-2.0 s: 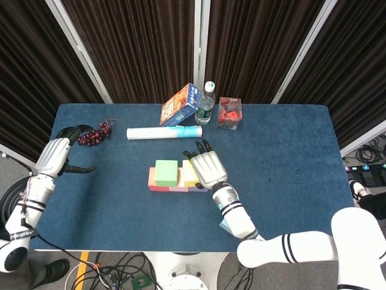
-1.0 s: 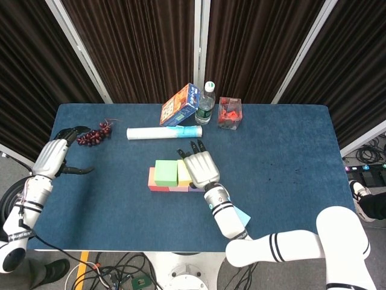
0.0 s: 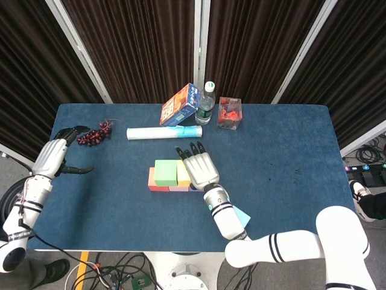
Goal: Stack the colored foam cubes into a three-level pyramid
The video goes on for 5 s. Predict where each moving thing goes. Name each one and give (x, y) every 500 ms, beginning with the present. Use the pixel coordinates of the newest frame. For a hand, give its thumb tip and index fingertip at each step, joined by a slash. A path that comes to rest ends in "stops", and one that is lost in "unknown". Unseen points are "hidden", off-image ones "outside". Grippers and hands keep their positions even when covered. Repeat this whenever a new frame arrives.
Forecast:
right robot hand: (190, 184)/(176, 147) (188, 184)/(173, 147) (182, 184)/(166, 147) (185, 185)/(169, 147) (193, 187)/(178, 149) (202, 192)/(189, 152) (207, 193)/(196, 152) (214, 196)/(204, 154) (233, 208)/(215, 171) (246, 219)/(222, 191) (242, 224)/(215, 202)

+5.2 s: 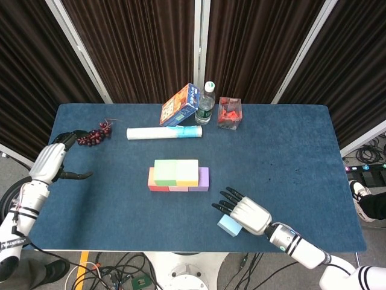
light blue foam cube: (233, 221) (231, 219) (220, 199) (207, 173) (182, 167) (171, 164) (176, 166) stops
right robot hand: (241, 226)/(212, 205) (239, 226)/(220, 210) (232, 209)/(213, 186) (216, 182)/(200, 157) (190, 178)/(173, 151) (178, 177)/(160, 147) (183, 179)/(162, 145) (184, 179)/(156, 143) (186, 176)/(153, 145) (185, 177)/(155, 151) (184, 176)/(158, 153)

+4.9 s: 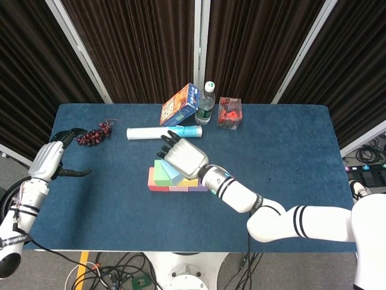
right robot hand: (184, 177)/(157, 154) (183, 173)/(158, 148) (181, 175)/(160, 145) (179, 178)/(160, 148) (178, 180)/(158, 145) (178, 180)/(153, 144) (180, 179)/(151, 146) (181, 177)/(154, 149) (181, 176)/(158, 150) stops

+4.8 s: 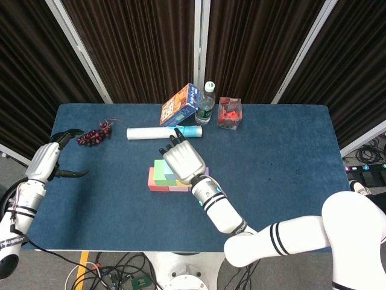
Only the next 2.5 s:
left robot hand: (89, 171)/(84, 132) (89, 171)/(83, 132) (89, 171)/(83, 133) (89, 171)/(84, 132) (84, 171)/(78, 132) (65, 178)/(50, 143)
right robot hand: (180, 178)/(160, 150) (179, 178)/(159, 150) (178, 178)/(159, 150) (179, 179)/(155, 147) (192, 173)/(169, 133) (244, 177)/(232, 135)

